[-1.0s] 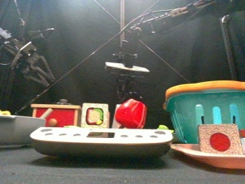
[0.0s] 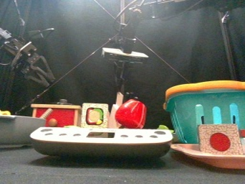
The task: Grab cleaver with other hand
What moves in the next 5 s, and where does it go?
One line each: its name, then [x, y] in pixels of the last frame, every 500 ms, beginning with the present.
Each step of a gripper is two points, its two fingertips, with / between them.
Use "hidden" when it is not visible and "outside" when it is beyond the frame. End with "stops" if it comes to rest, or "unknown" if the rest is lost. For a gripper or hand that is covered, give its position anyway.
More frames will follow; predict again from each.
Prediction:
toy cleaver with black handle: [118, 103] [120, 89] [118, 74] [115, 59] [109, 58] [111, 54] [112, 63] [104, 43] [101, 30] [101, 27] [101, 27]
left gripper: [54, 80]/[49, 86] [54, 79]/[49, 86] [57, 73]/[53, 80] [59, 66]/[57, 75] [59, 45]/[63, 56] [51, 33]/[61, 43] [52, 36]/[62, 46] [55, 35]/[66, 45] [64, 24]/[73, 37] [71, 24]/[76, 36] [78, 28]/[79, 34]
right gripper: [119, 88]/[122, 88] [121, 73]/[124, 74] [119, 55]/[123, 56] [118, 36]/[121, 38] [116, 35]/[119, 36] [124, 32]/[126, 34] [126, 40]/[129, 43] [122, 24]/[124, 26] [120, 11]/[122, 14] [121, 7]/[122, 11] [121, 7]/[123, 10]

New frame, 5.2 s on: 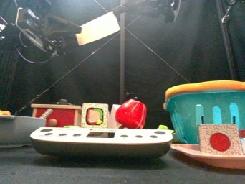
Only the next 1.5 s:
right gripper: [121, 7]/[123, 10] [121, 7]/[123, 10] [122, 7]/[124, 14] [123, 6]/[126, 17]

